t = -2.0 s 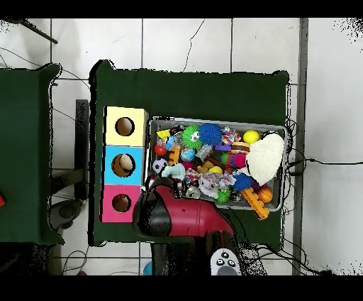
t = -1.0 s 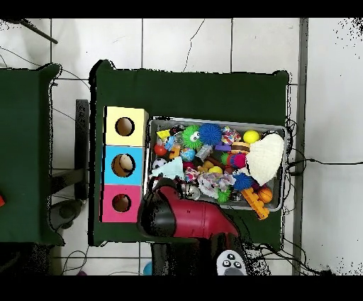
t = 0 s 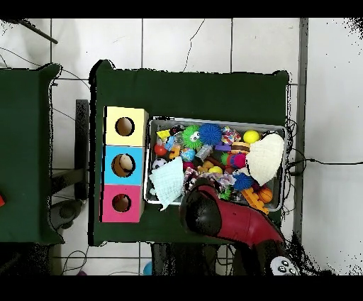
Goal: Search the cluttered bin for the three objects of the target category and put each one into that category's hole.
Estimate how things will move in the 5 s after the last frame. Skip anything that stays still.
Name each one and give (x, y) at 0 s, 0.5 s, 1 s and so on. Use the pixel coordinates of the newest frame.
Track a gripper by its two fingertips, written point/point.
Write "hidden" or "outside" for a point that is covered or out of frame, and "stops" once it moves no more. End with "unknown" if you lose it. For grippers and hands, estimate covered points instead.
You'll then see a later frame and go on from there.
crumpled paper: (215, 183) (215, 182) (217, 181) (218, 180) (219, 179) (217, 177) (216, 177) hidden hidden hidden (218, 177)
gripper: (199, 174)/(211, 177) (192, 176)/(204, 178) (196, 182)/(207, 184) (201, 187)/(212, 189) (202, 184)/(213, 186) (207, 183)/(218, 185) (213, 170)/(224, 172) (215, 159)/(227, 161) (213, 151)/(224, 153) (206, 155)/(217, 156) (203, 160)/(214, 161)

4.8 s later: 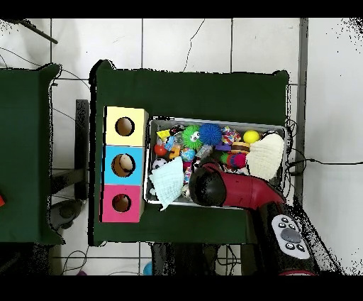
gripper: (204, 159)/(215, 160) (202, 161)/(213, 162) (201, 162)/(212, 164) (199, 164)/(209, 166) (199, 164)/(210, 166) (200, 163)/(210, 164) (200, 162)/(210, 163) (205, 161)/(205, 161) (206, 160)/(206, 160) (215, 159)/(215, 159) (223, 154)/(223, 154)

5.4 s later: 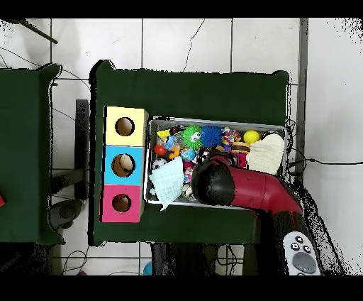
tan plush toy: (217, 152) (200, 150) (184, 155) (173, 163) (164, 175) (156, 190) (146, 199) (136, 204) (129, 208) (124, 211) (122, 215)
gripper: (219, 150)/(219, 150) (200, 148)/(200, 148) (183, 153)/(183, 153) (175, 161)/(175, 161) (164, 173)/(164, 173) (156, 189)/(156, 189) (147, 196)/(147, 196) (137, 201)/(137, 201) (130, 206)/(130, 206) (125, 209)/(125, 209) (123, 212)/(123, 212)

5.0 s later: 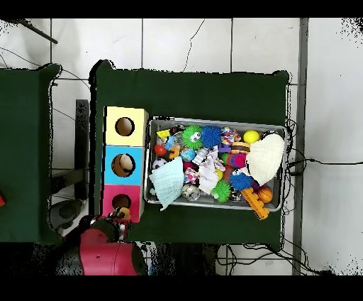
tan plush toy: (122, 215) (118, 218) (116, 220) (117, 219) (120, 216) (120, 213) (117, 211) (117, 208) (120, 202) (123, 197) (124, 196)
gripper: (123, 212)/(123, 212) (119, 215)/(119, 215) (116, 218)/(116, 218) (117, 215)/(117, 215) (120, 211)/(120, 211) (122, 210)/(122, 210) (118, 206)/(118, 206) (118, 204)/(118, 204) (121, 199)/(121, 199) (124, 193)/(124, 193) (125, 192)/(125, 192)

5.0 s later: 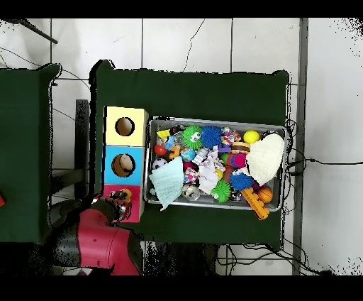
gripper: (125, 192)/(125, 192) (126, 192)/(126, 192) (125, 192)/(125, 192) (125, 193)/(125, 193) (126, 195)/(126, 195) (124, 196)/(124, 196) (124, 197)/(124, 197) (124, 197)/(124, 197) (118, 195)/(129, 198) (119, 198)/(130, 200) (120, 200)/(131, 203)

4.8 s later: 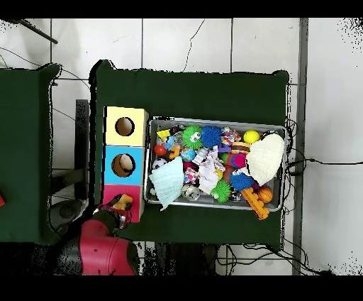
gripper: (120, 200)/(131, 203) (119, 200)/(130, 203) (116, 204)/(128, 207) (115, 204)/(127, 207) (116, 204)/(127, 207) (123, 205)/(123, 205) (124, 204)/(124, 204) (126, 203)/(126, 203) (127, 202)/(127, 202) (129, 202)/(129, 202) (131, 203)/(131, 203)

